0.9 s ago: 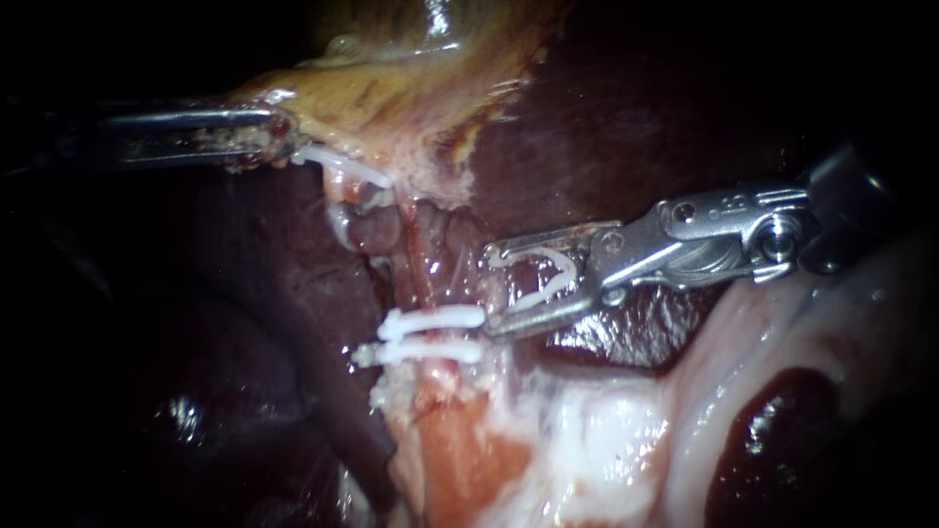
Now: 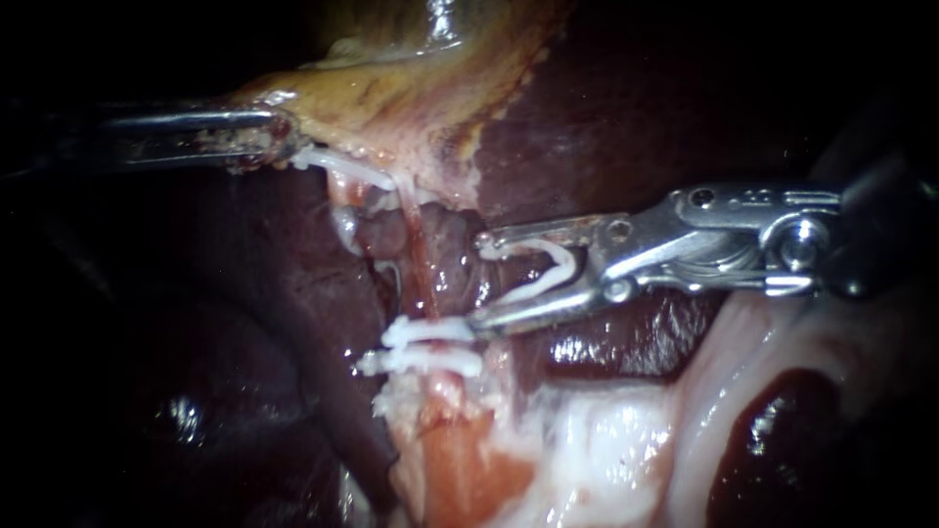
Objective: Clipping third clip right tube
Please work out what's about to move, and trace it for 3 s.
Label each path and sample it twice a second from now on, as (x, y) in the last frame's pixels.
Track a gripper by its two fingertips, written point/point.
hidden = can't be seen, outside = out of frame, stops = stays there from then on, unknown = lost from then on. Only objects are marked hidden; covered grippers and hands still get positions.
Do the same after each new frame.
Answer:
white surgical clip: (530, 270) (468, 253) (416, 246) (396, 238) (390, 239) stops
right gripper: (480, 242)/(468, 327) (420, 222)/(402, 304) (369, 214)/(348, 292) (339, 216)/(320, 283) (326, 227)/(315, 274) (321, 236)/(317, 267) (324, 241)/(323, 264)

